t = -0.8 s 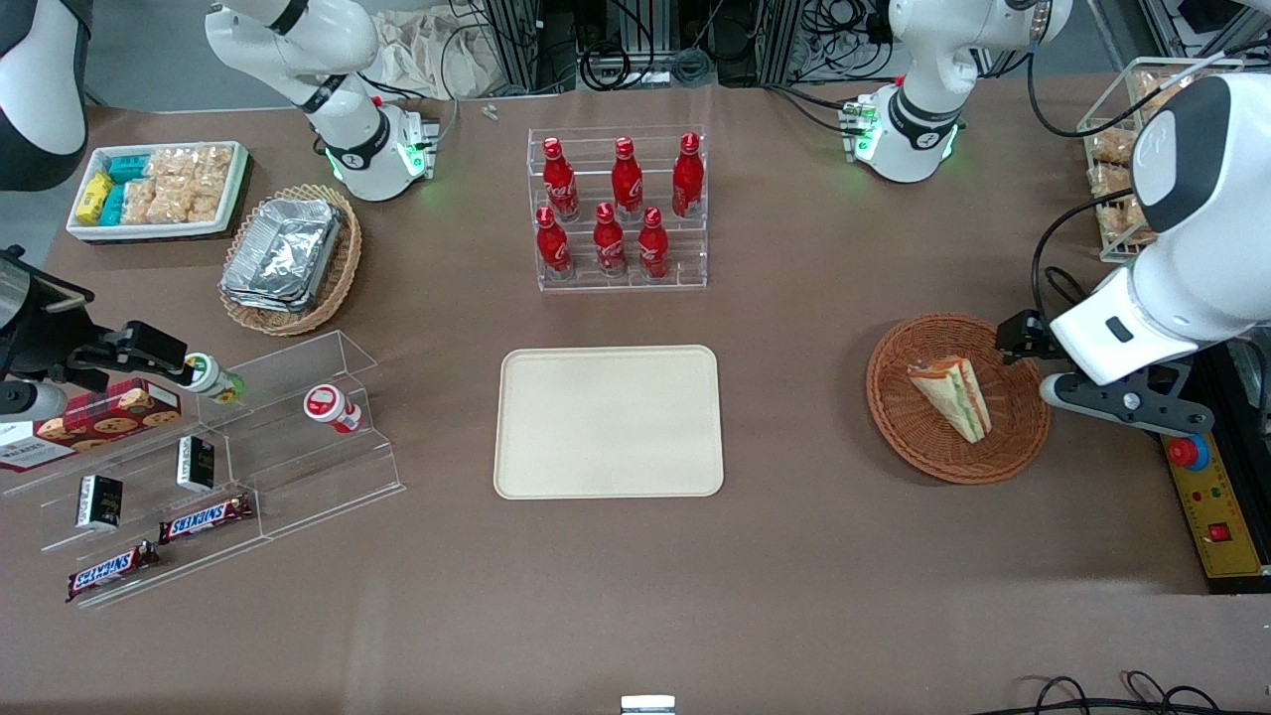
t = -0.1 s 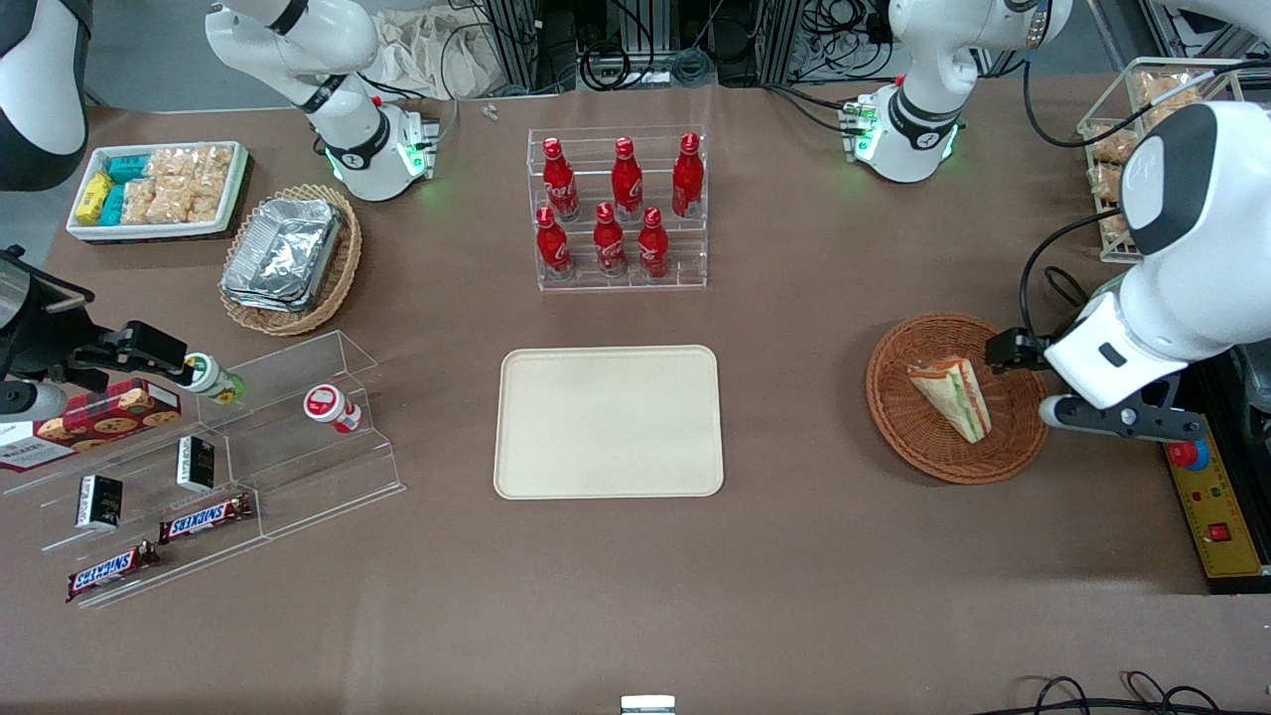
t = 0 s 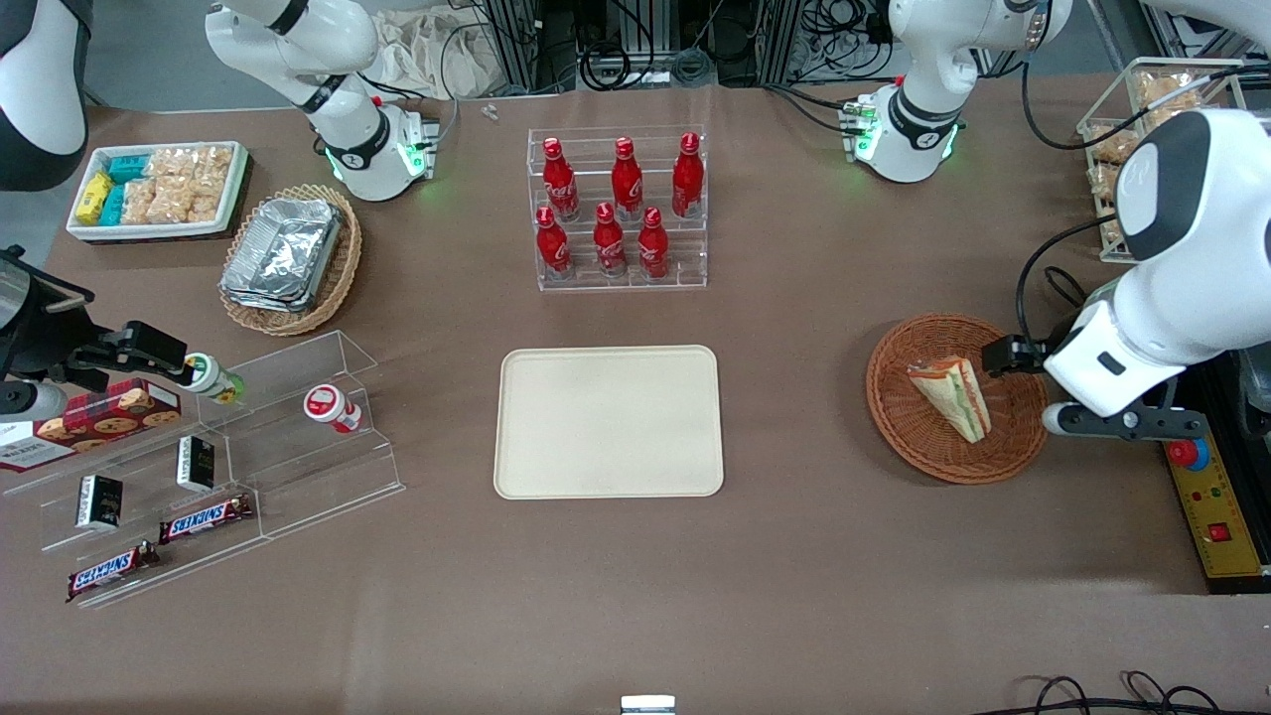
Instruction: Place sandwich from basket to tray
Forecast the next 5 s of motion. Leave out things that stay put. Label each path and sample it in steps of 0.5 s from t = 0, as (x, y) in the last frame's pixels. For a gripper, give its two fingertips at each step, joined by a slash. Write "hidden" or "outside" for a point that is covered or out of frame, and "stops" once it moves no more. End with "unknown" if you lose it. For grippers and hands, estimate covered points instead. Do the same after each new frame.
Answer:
wrapped triangular sandwich: (953, 395) (953, 395) (953, 395) (953, 395) (953, 395) (951, 405) (983, 397) (977, 363) (782, 377) hidden hidden
gripper: (992, 372)/(1068, 373) (962, 400)/(1022, 377) (952, 402)/(997, 373) (940, 406)/(979, 372) (933, 414)/(967, 380) (940, 415)/(954, 398) (978, 402)/(987, 393) (962, 355)/(976, 350) (768, 351)/(783, 351) (697, 402)/(708, 401) (682, 413)/(693, 412)

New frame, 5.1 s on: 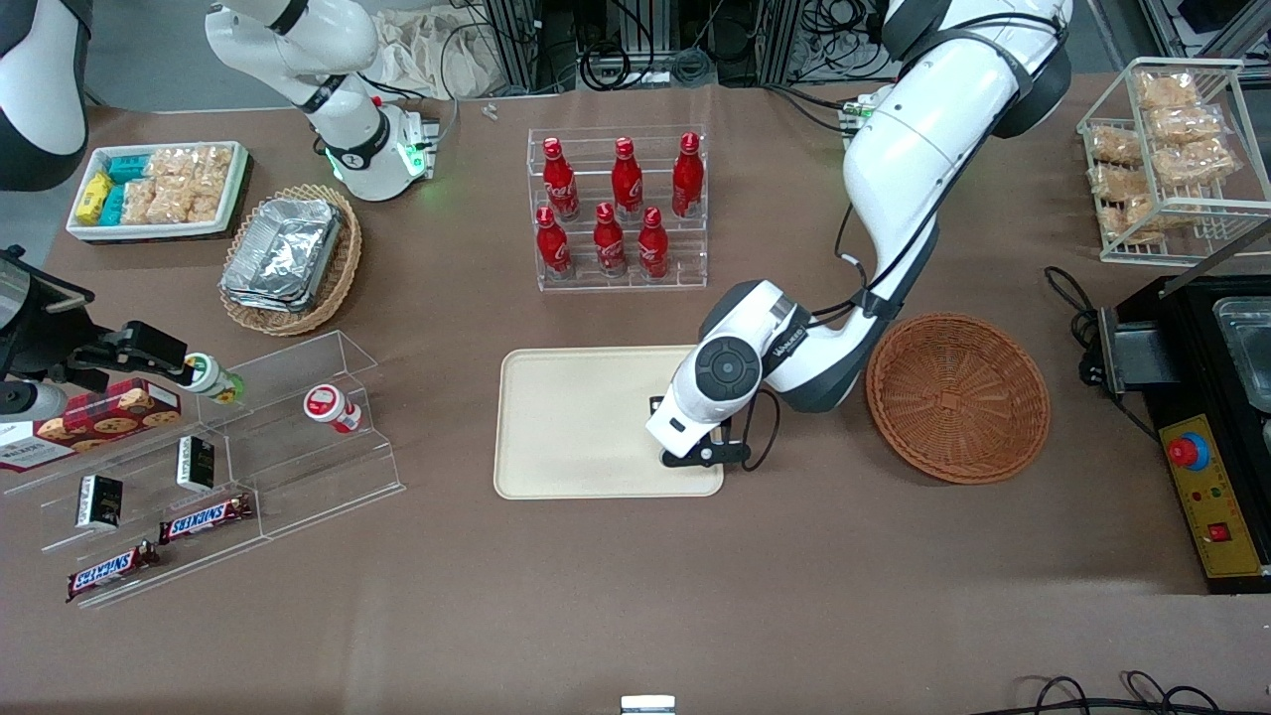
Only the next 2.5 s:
gripper: (682, 413)/(692, 412) (674, 420)/(706, 418) (670, 428)/(725, 424) (793, 399)/(862, 396) (955, 361)/(1031, 371) (1014, 344)/(1093, 357)

